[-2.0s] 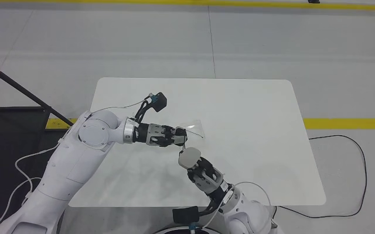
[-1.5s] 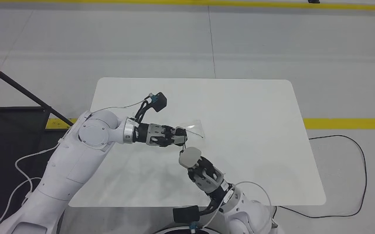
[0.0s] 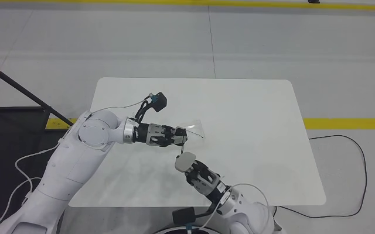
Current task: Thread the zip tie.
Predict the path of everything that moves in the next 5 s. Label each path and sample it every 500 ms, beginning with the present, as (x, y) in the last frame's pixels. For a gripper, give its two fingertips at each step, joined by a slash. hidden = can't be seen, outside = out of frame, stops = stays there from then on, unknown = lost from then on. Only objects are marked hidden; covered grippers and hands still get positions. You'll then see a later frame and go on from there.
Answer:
black zip tie: (182, 152) (184, 149) (186, 147) (188, 146) (189, 145) (190, 144) (190, 144) (190, 137) stops
black zip tie: (182, 149) (185, 147) (186, 145) (188, 144) (191, 143) (192, 143) (192, 142) (192, 136) (189, 132) stops
robot's left gripper: (188, 138)/(188, 139) (190, 138)/(190, 138) (191, 135)/(191, 135) (193, 136)/(193, 136) (194, 139)/(194, 140) (195, 141)/(195, 141) (195, 140)/(195, 140) (193, 131)/(193, 131) (192, 126)/(192, 127) stops
robot's right gripper: (176, 158)/(176, 158) (178, 154)/(178, 154) (180, 151)/(181, 151) (184, 148)/(184, 148) (192, 143)/(192, 143) (194, 139)/(194, 139) (189, 139)/(189, 139) (183, 149)/(202, 139) (184, 174)/(221, 142) (182, 175)/(213, 138) (185, 175)/(208, 137)

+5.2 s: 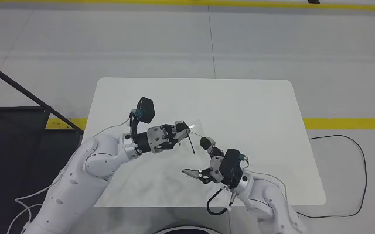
black zip tie: (189, 137) (187, 139) (187, 139) (190, 140) (193, 145) (190, 152) (186, 156) (182, 159) (185, 161) stops
black zip tie: (188, 135) (187, 137) (187, 137) (191, 138) (194, 143) (191, 149) (186, 153) (181, 156) (181, 157) stops
robot's left gripper: (191, 129)/(191, 129) (190, 131)/(190, 131) (190, 131)/(190, 131) (180, 120)/(187, 146) (169, 118)/(164, 138) (171, 131)/(162, 142) (172, 140)/(158, 144) (175, 143)/(169, 144) (176, 144)/(172, 145) (177, 146)/(174, 147) (178, 148)/(174, 149)
robot's right gripper: (183, 173)/(204, 137) (184, 152)/(190, 138) (187, 144)/(187, 143) (192, 142)/(192, 142) (196, 150)/(196, 150) (194, 154)/(194, 154) (186, 162)/(186, 161) (186, 164)/(186, 164) (188, 166)/(188, 166) stops

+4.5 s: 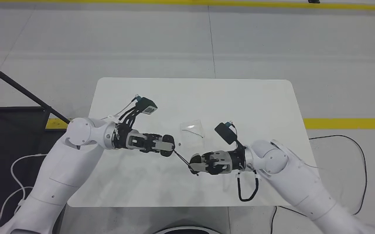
black zip tie: (186, 163) (187, 163) (187, 162) (189, 165) (195, 173) (198, 178) (199, 180) (200, 179) (200, 174) stops
robot's left gripper: (177, 146)/(174, 147) (178, 148)/(174, 149) (177, 149)/(177, 149) (174, 144)/(174, 144) (171, 143)/(171, 143) (170, 142)/(169, 143) (169, 142)/(169, 142) (169, 142)/(169, 142) (174, 142)/(169, 144) (173, 144)/(171, 145) (176, 147)/(158, 148)
robot's right gripper: (189, 166)/(189, 166) (189, 167)/(189, 166) (189, 167)/(189, 166) (192, 171)/(192, 171) (200, 185)/(200, 185) (206, 192)/(206, 191) (206, 193)/(206, 193) (206, 193)/(206, 193) (206, 183)/(206, 183) (206, 186)/(206, 186) (204, 188)/(204, 188)

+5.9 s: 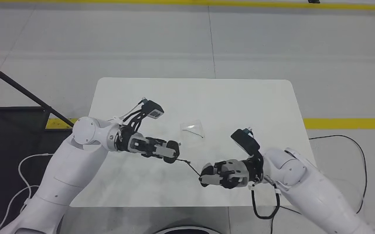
black zip tie: (197, 173) (198, 172) (197, 172) (197, 175) (197, 174) (196, 170) (194, 166) (196, 158) (208, 142) (200, 140) hidden
black zip tie: (176, 159) (179, 154) (178, 155) (177, 157) (176, 156) (175, 152) (174, 147) (179, 139) (202, 127) (193, 129) (187, 135)
robot's left gripper: (181, 153)/(174, 154) (179, 152)/(169, 153) (177, 152)/(167, 152) (176, 151)/(169, 151) (173, 151)/(173, 151) (167, 146)/(167, 146) (170, 148)/(168, 148) (162, 127)/(145, 123) (150, 125)/(126, 121) stops
robot's right gripper: (199, 179)/(199, 179) (200, 176)/(200, 176) (200, 176)/(200, 176) (199, 179)/(199, 179) (199, 179)/(199, 179) (206, 183)/(206, 183) (210, 184)/(209, 184) (200, 163)/(200, 163) (215, 147)/(215, 147) (202, 145)/(202, 145) (196, 145)/(196, 144)

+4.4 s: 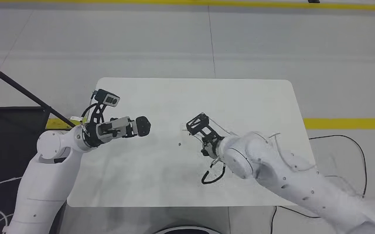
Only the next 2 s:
black zip tie: (194, 128) (189, 134) stops
robot's right gripper: (203, 144)/(204, 144) (197, 145)/(197, 145) (187, 148)/(199, 139) (180, 150)/(205, 133) (179, 157)/(209, 129)

